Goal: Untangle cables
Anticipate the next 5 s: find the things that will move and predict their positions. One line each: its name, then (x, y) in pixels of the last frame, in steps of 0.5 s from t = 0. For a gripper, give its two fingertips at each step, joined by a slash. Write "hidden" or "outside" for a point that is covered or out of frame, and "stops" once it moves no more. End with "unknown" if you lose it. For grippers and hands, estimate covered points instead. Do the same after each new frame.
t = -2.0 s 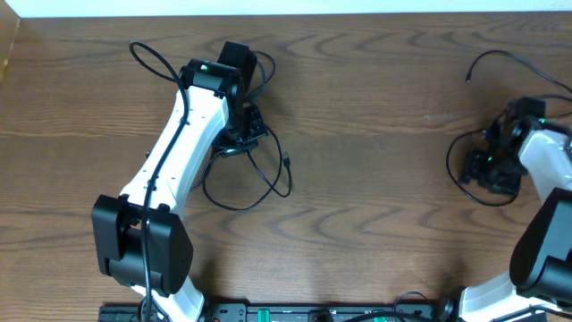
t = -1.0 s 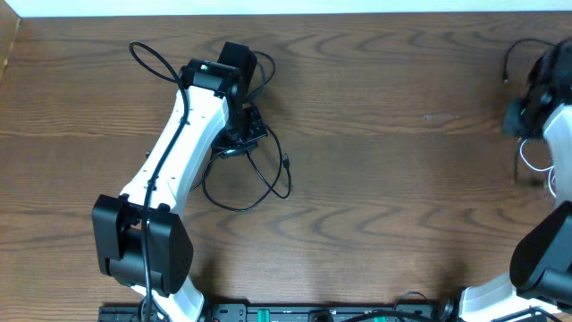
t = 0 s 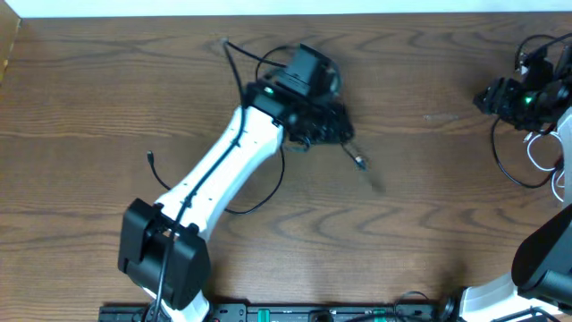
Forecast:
long black cable: (259, 148) (281, 150) (281, 150) (281, 150) (281, 150) (281, 150) (281, 150) (286, 154) (299, 163) (308, 167) (308, 169)
robot's left gripper: (329, 132)/(350, 132) (195, 125)/(227, 115) (184, 144)/(214, 138) (220, 130)/(250, 138) (229, 142)/(254, 151) (230, 155)/(252, 163) (229, 145)/(252, 153) (235, 154)/(246, 157) (272, 155)/(273, 155) (278, 155)/(280, 155) (282, 157)/(283, 157)
robot's right gripper: (476, 99)/(501, 110) (415, 108)/(439, 112) (358, 126)/(382, 121) (359, 127)/(382, 122) (360, 128)/(382, 123) (360, 128)/(382, 123) (360, 129)/(382, 124) (360, 129)/(382, 124) (356, 125)/(380, 120) (311, 145)/(331, 128) (300, 134)/(315, 118)

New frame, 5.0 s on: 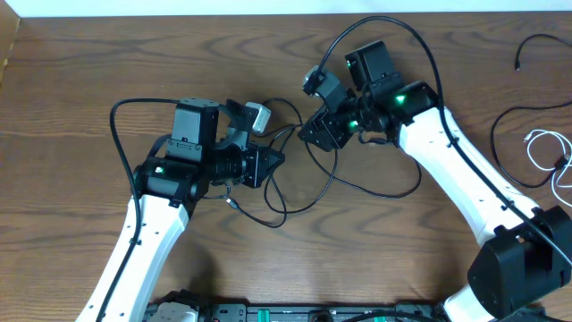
long black cable: (308, 169) (326, 142) (322, 155) (316, 164) (311, 167) (319, 165) (351, 149) (465, 126) (494, 137) (494, 144) (493, 145)
robot's left gripper: (282, 157)/(283, 157) (237, 160)/(238, 160) (219, 135)/(221, 134) (211, 159)/(212, 159) (208, 164)/(209, 163) (208, 167)/(209, 166) (243, 127)/(246, 126) (317, 141)/(348, 142) (268, 161)/(302, 161) (264, 167)/(299, 167) (233, 166)/(267, 160)
robot's right gripper: (300, 134)/(315, 118) (401, 98)/(401, 98) (432, 115)/(439, 118) (327, 136)/(351, 124) (308, 142)/(332, 126) (316, 149)/(328, 143) (381, 112)/(381, 112) outside outside (536, 87)/(556, 102) (430, 145)/(460, 147)

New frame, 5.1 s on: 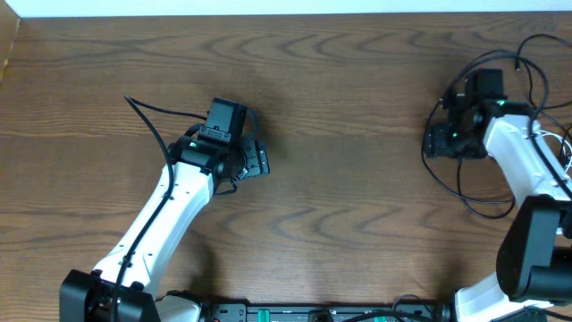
long black cable: (493, 145) (493, 145) (500, 151) (506, 157) stops
robot's left gripper: (230, 167)/(264, 160) (230, 167)/(263, 160) (231, 168)/(264, 161) (231, 168)/(265, 162) (218, 164)/(253, 161) (165, 183)/(212, 174) (166, 187)/(214, 176) (145, 210)/(196, 201) stops
robot's right gripper: (427, 148)/(456, 148) (420, 177)/(443, 177) (440, 170)/(440, 170) (564, 131)/(565, 131) (503, 111)/(528, 127) (414, 133)/(454, 132) (431, 155)/(485, 149) (428, 221)/(480, 217) (429, 222)/(481, 217) (445, 184)/(507, 176) (435, 171)/(493, 165)

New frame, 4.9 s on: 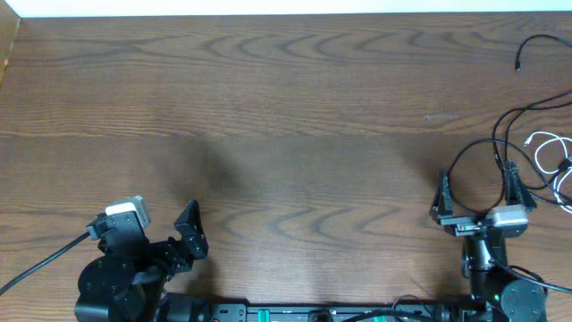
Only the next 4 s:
robot's left gripper: (146, 210)/(196, 201) (145, 210)/(197, 201) (145, 210)/(197, 201) (146, 211)/(197, 203) (146, 199)/(196, 194) (158, 174)/(205, 173) (164, 182)/(210, 181) stops
robot's right gripper: (441, 170)/(503, 164) (420, 183)/(471, 176) stops

